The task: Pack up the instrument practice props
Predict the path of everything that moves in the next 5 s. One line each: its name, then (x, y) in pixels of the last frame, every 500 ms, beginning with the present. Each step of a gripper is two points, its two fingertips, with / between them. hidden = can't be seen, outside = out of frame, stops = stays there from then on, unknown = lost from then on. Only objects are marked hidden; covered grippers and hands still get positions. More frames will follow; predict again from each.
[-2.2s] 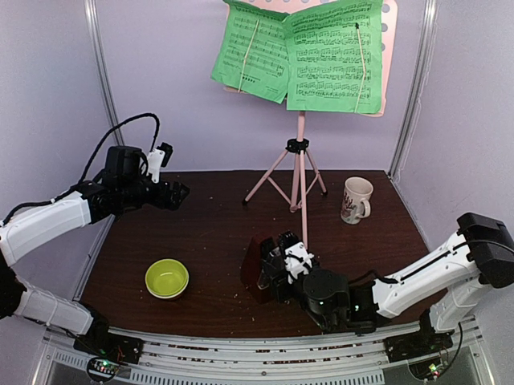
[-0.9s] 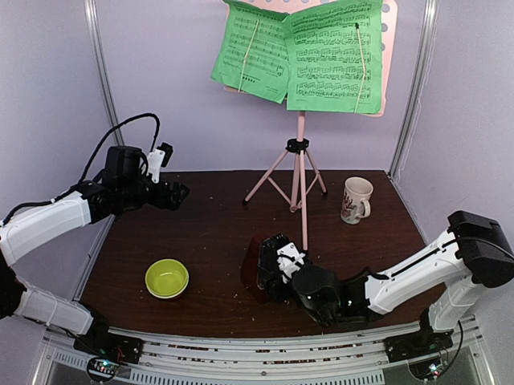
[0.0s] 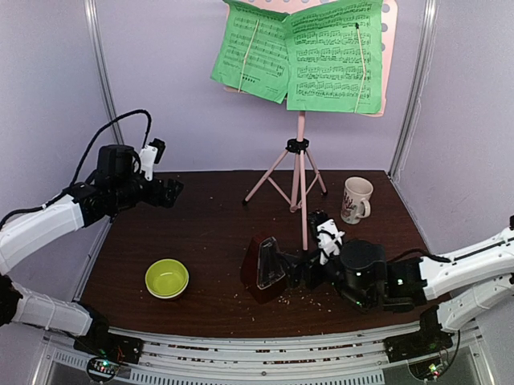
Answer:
dark red metronome with clear cover: (263, 268) (263, 268) (264, 269) (266, 271) (264, 271) (263, 270) (262, 270) (262, 270) (264, 274) (267, 279) (267, 281)
robot's left gripper: (155, 177)/(182, 186) (206, 196)/(230, 212) (257, 222)/(280, 244) (265, 236)/(278, 249) (263, 236)/(274, 246) (245, 228)/(275, 248) (215, 227)/(240, 234) (219, 239)/(245, 249) (226, 248)/(249, 259) (222, 250)/(247, 265) (255, 228)/(271, 254)
robot's right gripper: (279, 255)/(312, 237) (350, 220)/(377, 225) (351, 231)/(375, 239) (350, 229)/(373, 238) (352, 228)/(375, 237) (343, 234)/(362, 245) (300, 284)/(318, 287) (286, 286)/(302, 288) (285, 269)/(303, 272) (280, 249)/(307, 254) (306, 236)/(333, 240)

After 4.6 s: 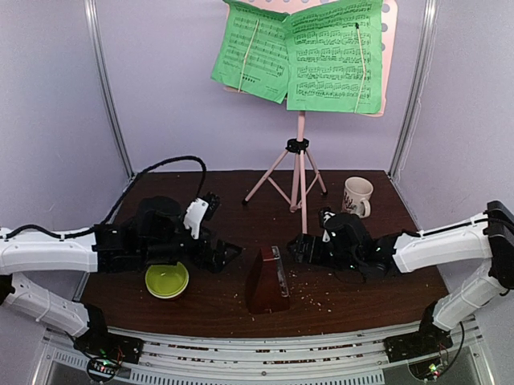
dark red metronome with clear cover: (267, 281) (267, 281) (267, 281) (260, 268) (252, 255) (252, 255) (252, 255) (252, 254) (252, 254) (252, 254) (247, 257)
robot's left gripper: (216, 235)/(241, 251) (267, 236)/(279, 264) (270, 248)/(277, 269) (253, 241)/(263, 253) (244, 228)/(258, 236) (244, 227)/(258, 235) (244, 227)/(258, 235) (245, 227)/(259, 235) (233, 217)/(259, 232) (178, 151)/(203, 162) (164, 189)/(190, 203)
robot's right gripper: (289, 246)/(316, 251) (312, 232)/(338, 237) (324, 233)/(349, 240) (313, 238)/(339, 242) (265, 277)/(295, 272) (243, 287)/(274, 280) (241, 285)/(270, 279) (248, 284)/(264, 281) (264, 271)/(294, 265) (283, 247)/(303, 247) (264, 264)/(281, 260)

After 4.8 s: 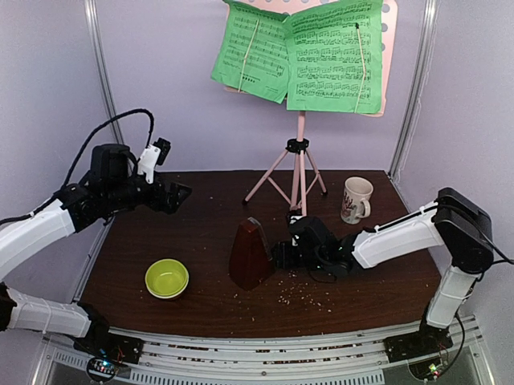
dark red metronome with clear cover: (251, 254) (241, 261) (238, 263) (237, 262) (240, 255) (234, 251) (230, 251) (230, 251) (224, 249) (199, 239) (193, 236)
robot's left gripper: (164, 177)/(190, 190) (161, 184)/(187, 197) (150, 179)/(177, 190) (145, 176)/(173, 186) (142, 175)/(171, 184) (138, 174)/(167, 183) (138, 175)/(167, 184) (138, 176)/(167, 185) (138, 176)/(167, 185) (137, 175)/(166, 184) (131, 173)/(161, 181)
robot's right gripper: (272, 252)/(290, 251) (264, 274)/(282, 266) (233, 243)/(250, 227) (223, 250)/(232, 235) (230, 234)/(249, 224) (209, 216)/(231, 212) (210, 208)/(245, 202) (258, 260)/(280, 252) (233, 279)/(253, 268) (199, 263)/(217, 254) (188, 258)/(209, 248)

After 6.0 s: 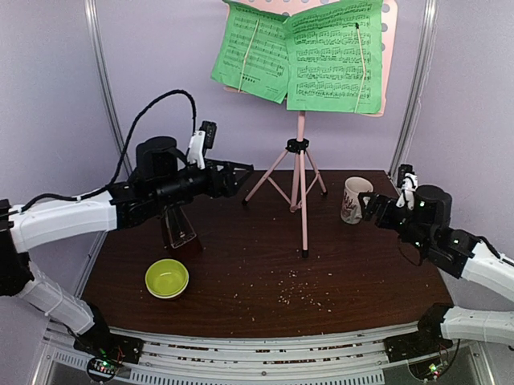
pink tripod music stand: (303, 119) (303, 119) (303, 119) (302, 120) (295, 126) (303, 136) (305, 137) (306, 138) (307, 139) (307, 139) (294, 133)
green music sheet with sparse notes: (254, 51) (254, 51) (254, 51) (252, 52) (241, 57) (245, 66) (248, 68) (251, 70) (251, 71) (251, 71) (244, 70)
green music sheet with dense notes: (334, 58) (334, 58) (334, 58) (334, 59) (330, 63) (349, 75) (353, 78) (357, 81) (358, 82) (358, 82) (345, 78)
robot's left gripper: (230, 166)/(252, 169) (284, 169)/(301, 167) (296, 171)/(306, 168) (307, 164)/(309, 163) (293, 171)/(296, 171) (308, 195)/(312, 194) (291, 203)/(317, 202) (250, 175)/(272, 172) (263, 182)/(278, 192) (281, 190)/(288, 202) (280, 199)/(281, 202)
robot's right gripper: (359, 196)/(386, 202) (380, 192)/(400, 208) (377, 187)/(395, 204) (374, 183)/(392, 201) (380, 181)/(396, 198) (374, 200)/(389, 215) (362, 198)/(377, 211) (321, 182)/(332, 190) (309, 163)/(321, 170) (324, 167)/(337, 174) (338, 177)/(353, 185)

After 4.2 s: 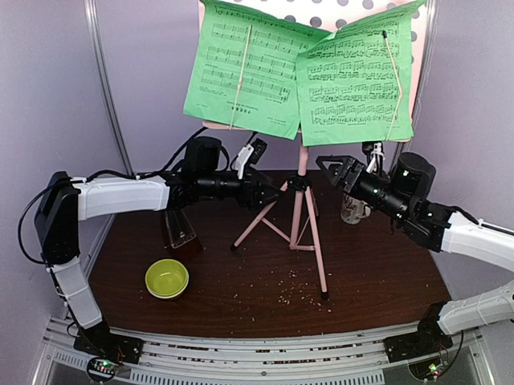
pink tripod music stand: (307, 139) (303, 137) (289, 129) stops
green music sheet with sparse notes: (251, 71) (249, 70) (242, 70) (247, 69) (247, 69) (247, 69) (248, 67) (248, 67) (248, 66) (245, 66) (217, 66)
green music sheet with dense notes: (358, 82) (355, 81) (339, 77) (338, 78) (338, 78) (338, 78) (339, 73) (339, 70) stops
robot's left gripper: (272, 183)/(283, 196) (284, 194)/(288, 201) (272, 199)/(274, 202) (268, 196)/(275, 201) (213, 161)/(237, 170) (160, 133)/(174, 133) (174, 100)/(173, 101) (187, 109)/(186, 110) (197, 115)/(197, 116) (196, 116)/(196, 116) (174, 105)/(174, 105)
robot's right gripper: (318, 160)/(330, 167) (331, 171)/(344, 179) (344, 178)/(359, 187) (354, 182)/(370, 192) (365, 135)/(378, 150) (268, 111)/(287, 122) (244, 79)/(260, 92) (235, 59)/(248, 71) (237, 57)/(247, 66) (246, 65)/(246, 65) (250, 64)/(250, 64)

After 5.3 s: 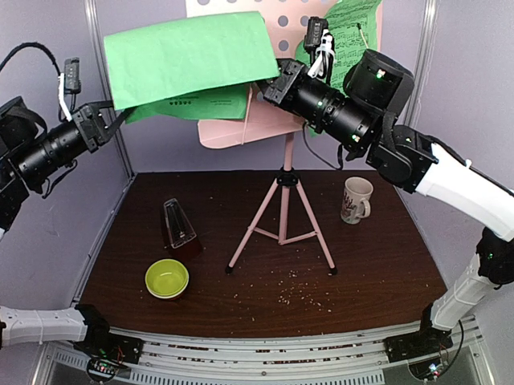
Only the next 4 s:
green music sheet with sparse notes: (191, 66) (153, 196) (141, 187) (121, 183) (97, 197) (125, 222) (142, 234) (146, 232) (147, 228)
robot's left gripper: (134, 103)/(134, 103) (120, 139)/(120, 139) (97, 153)/(97, 153) (68, 154)/(68, 154) (75, 148)/(75, 148) (125, 189)/(125, 189) (139, 203)/(141, 205) (125, 183)/(143, 199) (100, 130)/(130, 138)
robot's right gripper: (252, 63)/(252, 64) (250, 66)/(254, 68) (238, 77)/(255, 85) (240, 81)/(262, 91) (251, 77)/(273, 88) (255, 80)/(277, 90) (258, 75)/(280, 86) (258, 76)/(280, 87) (286, 77)/(309, 90)

